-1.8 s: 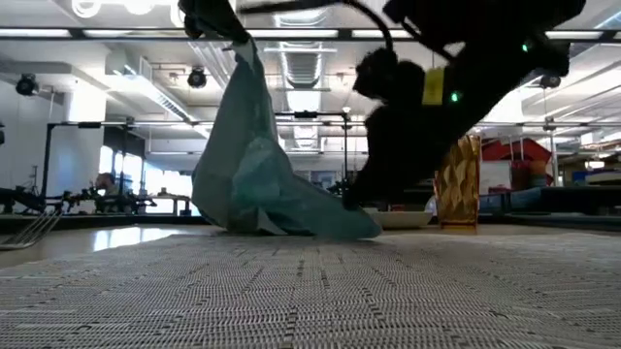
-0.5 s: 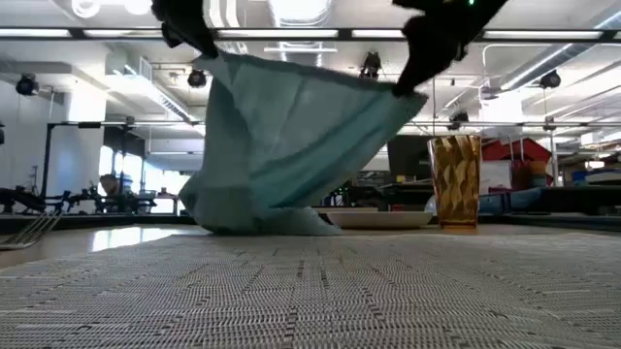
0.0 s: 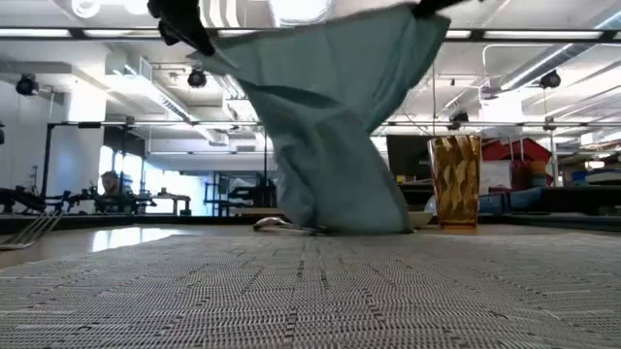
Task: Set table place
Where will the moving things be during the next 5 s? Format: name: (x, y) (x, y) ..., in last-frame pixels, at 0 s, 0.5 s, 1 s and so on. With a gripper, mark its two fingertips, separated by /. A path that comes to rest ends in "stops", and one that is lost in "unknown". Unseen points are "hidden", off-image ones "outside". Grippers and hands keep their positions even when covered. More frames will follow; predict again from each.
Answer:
light blue cloth napkin: (335, 109) (342, 89) (353, 111) (333, 107) (334, 107) (340, 108) (354, 116) (328, 127) (314, 130) (310, 134) (310, 156)
left gripper: (208, 54)/(212, 51) (213, 5)/(216, 2) outside outside outside outside outside outside outside outside outside

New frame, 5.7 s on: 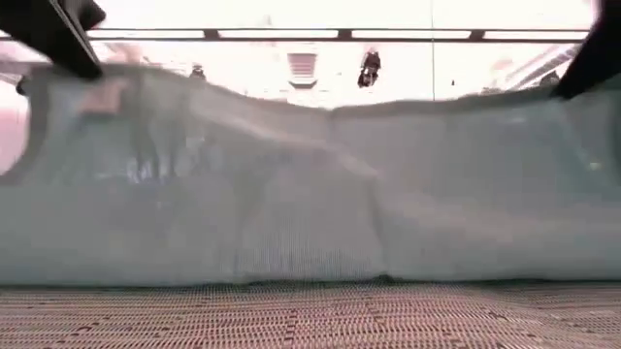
light blue cloth napkin: (310, 186) (316, 203) (320, 217) (320, 217) (304, 235) (296, 243) stops
left gripper: (93, 78)/(100, 74) (127, 126)/(132, 122) (155, 165)/(160, 161) (161, 165)/(166, 160) (168, 148)/(173, 142) (152, 158)/(158, 152) (119, 199)/(128, 192) (122, 214)/(134, 206) (151, 207)/(163, 198) (156, 200)/(168, 192) (169, 209)/(175, 205)
right gripper: (562, 99)/(553, 95) (538, 139)/(530, 135) (521, 173)/(514, 168) (528, 177)/(521, 172) (523, 165)/(517, 160) (517, 159)/(509, 153) (514, 186)/(506, 180) (512, 214)/(505, 208) (508, 231)/(502, 225) (508, 231)/(502, 225) (501, 227)/(496, 222)

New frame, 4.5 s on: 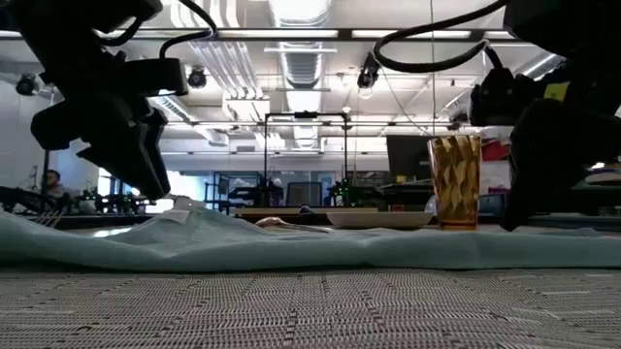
light blue cloth napkin: (296, 243) (296, 243) (291, 248) (290, 250) (289, 251) (283, 249) (285, 251) (293, 255) stops
left gripper: (156, 200)/(168, 192) (169, 209)/(175, 205) (164, 216)/(174, 211) (164, 196)/(171, 191) (154, 192)/(161, 187) (164, 193)/(172, 189) (161, 175)/(170, 172) (126, 206)/(139, 205) (116, 236)/(127, 234) stops
right gripper: (508, 231)/(502, 225) (501, 227)/(496, 222) (494, 224)/(488, 219) (479, 203)/(473, 198) (471, 201)/(465, 196) (481, 236)/(473, 231) (481, 238)/(474, 234) (481, 238)/(474, 234) (481, 240)/(474, 235) (478, 226)/(471, 221) (486, 204)/(480, 199)

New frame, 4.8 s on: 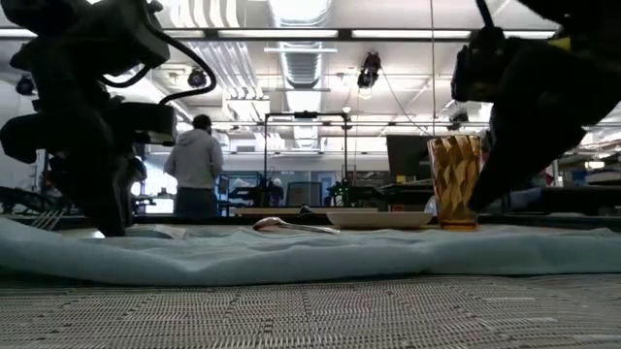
light blue cloth napkin: (295, 255) (295, 255) (295, 255) (295, 255) (295, 255) (295, 255) (295, 255) (290, 253) (272, 244) (281, 238) (282, 237)
left gripper: (114, 238)/(123, 237) (113, 238)/(127, 236) (113, 238)/(127, 236) (112, 238)/(127, 235) (110, 239)/(127, 235) (104, 239)/(120, 235) (111, 238)/(117, 236) (117, 227)/(124, 224) (132, 190)/(139, 187) (144, 192)/(150, 189) (145, 192)/(151, 189)
right gripper: (475, 211)/(469, 206) (504, 194)/(498, 189) (522, 215)/(513, 210) (521, 213)/(513, 208) (520, 212)/(512, 207) (518, 212)/(510, 207) (520, 215)/(513, 210) (524, 217)/(517, 213) (518, 210)/(511, 206) (517, 224)/(509, 220) (520, 225)/(513, 220)

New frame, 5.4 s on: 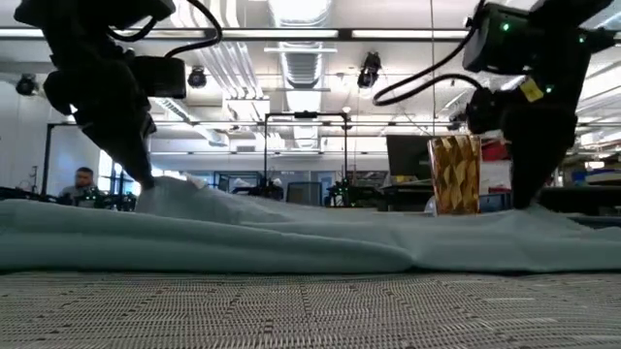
light blue cloth napkin: (289, 236) (303, 231) (296, 242) (296, 242) (296, 242) (296, 242) (296, 242) (296, 242) (293, 241) (278, 234) (276, 236)
left gripper: (146, 189)/(152, 186) (156, 188)/(162, 185) (149, 179)/(159, 178) (159, 176)/(165, 174) (145, 197)/(150, 194) (138, 220)/(147, 217) (155, 225)/(169, 221) (190, 215)/(208, 207) (206, 208)/(213, 205) (163, 183)/(170, 180) (143, 185)/(149, 181)
right gripper: (523, 208)/(516, 206) (528, 202)/(521, 200) (529, 189)/(521, 185) (485, 147)/(479, 142) (504, 162)/(498, 158) (540, 181)/(533, 176) (531, 195)/(524, 190) (529, 212)/(521, 207) stops

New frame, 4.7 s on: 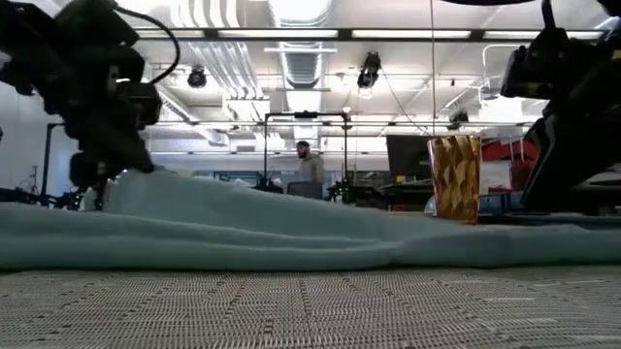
light blue cloth napkin: (272, 232) (278, 238) (281, 239) (283, 240) (289, 241) (301, 244) stops
left gripper: (146, 173)/(152, 170) (135, 181)/(144, 177) (97, 156)/(119, 146) (51, 185)/(99, 148) (58, 152)/(100, 111) (60, 242)/(74, 234) (0, 233)/(5, 222) (27, 232)/(50, 227) (0, 237)/(14, 228) (252, 137)/(258, 125) (91, 124)/(140, 137)
right gripper: (528, 209)/(521, 204) (526, 209)/(519, 203) (525, 212)/(513, 205) (537, 222)/(518, 214) (569, 232)/(551, 225) (571, 235)/(555, 229) (586, 233)/(569, 228) (585, 231)/(569, 226) (611, 231)/(596, 224) (484, 178)/(475, 171) (553, 142)/(506, 145)

